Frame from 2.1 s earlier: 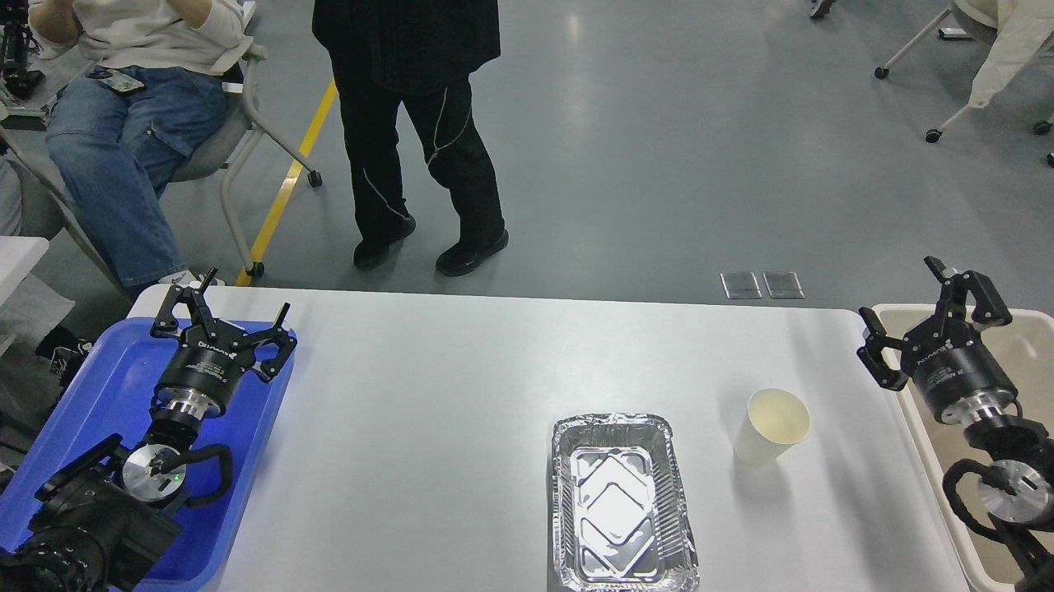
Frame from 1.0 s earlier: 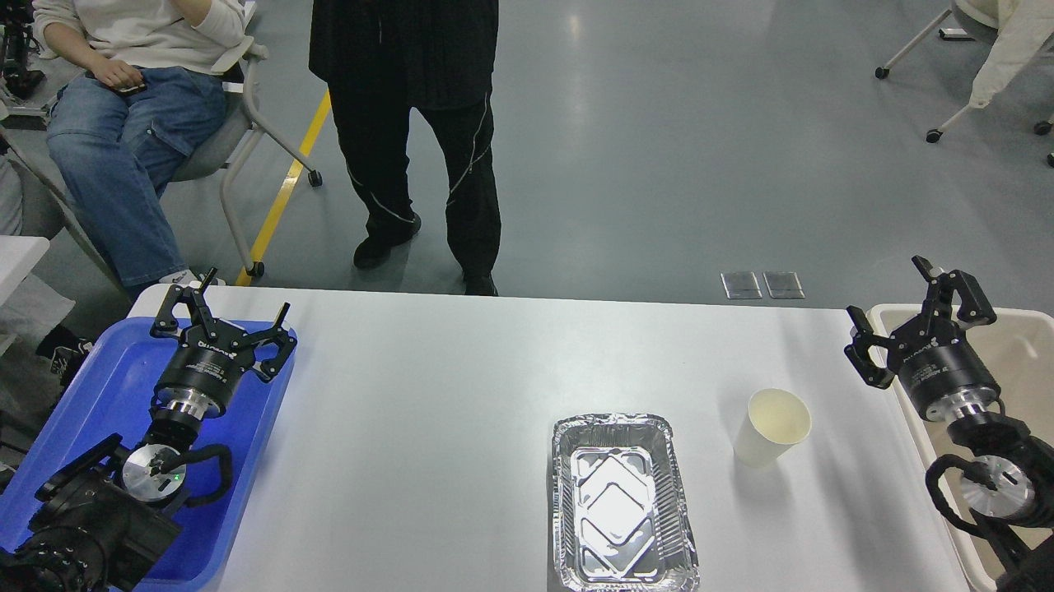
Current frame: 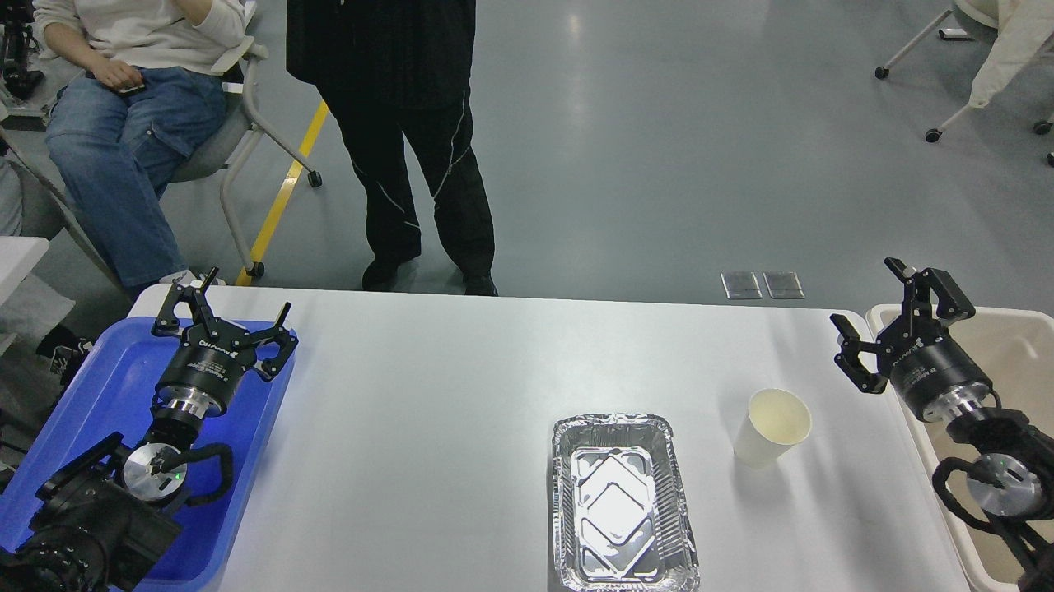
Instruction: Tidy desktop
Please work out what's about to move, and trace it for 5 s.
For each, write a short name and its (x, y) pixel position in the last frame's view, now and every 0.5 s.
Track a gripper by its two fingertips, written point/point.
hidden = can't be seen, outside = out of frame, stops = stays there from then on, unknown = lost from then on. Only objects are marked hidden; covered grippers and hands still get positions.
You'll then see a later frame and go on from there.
white paper cup: (772, 426) (772, 426) (772, 426) (772, 426) (772, 426) (772, 426) (772, 426) (771, 424) (761, 395) (777, 355) (790, 328)
robot's right gripper: (903, 256)/(851, 305) (882, 223)/(849, 282) (847, 208)/(837, 262) (774, 277)/(802, 304) (743, 353)/(787, 352) (760, 390)/(809, 377) (759, 395)/(799, 384) (773, 390)/(773, 390) (769, 370)/(769, 370) (788, 326)/(788, 326) (797, 298)/(797, 298)

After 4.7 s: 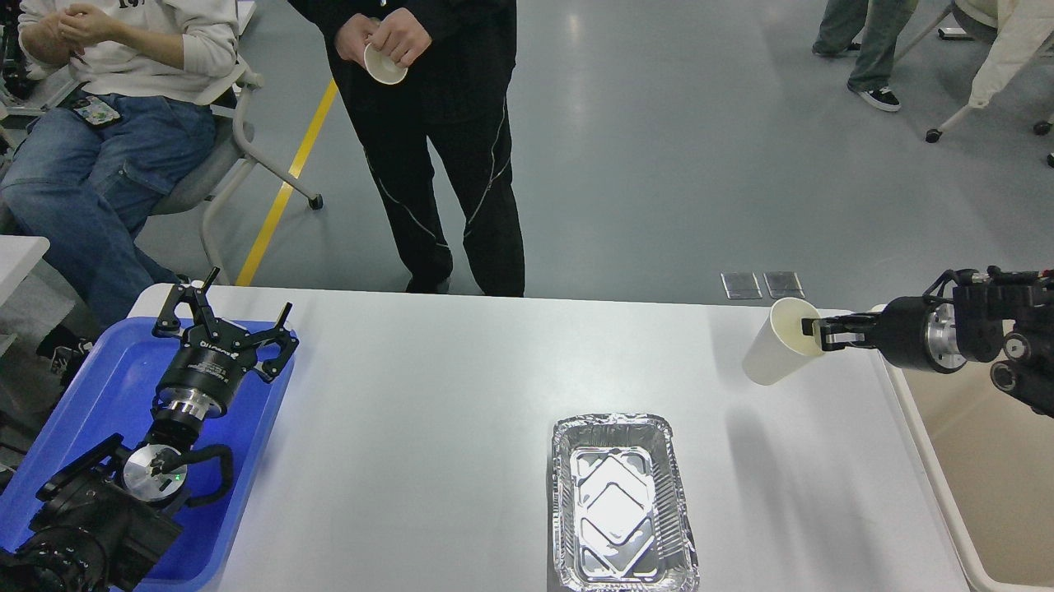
white paper cup: (784, 340) (794, 317) (818, 292) (862, 265) (932, 256) (1008, 282) (1044, 326) (1049, 375) (1012, 425) hidden hidden
robot's right gripper: (793, 312)/(793, 312) (801, 287)/(801, 287) (821, 265)/(821, 265) (860, 234)/(860, 234) (960, 223)/(960, 223) (1052, 263)/(1052, 263) outside outside outside outside outside

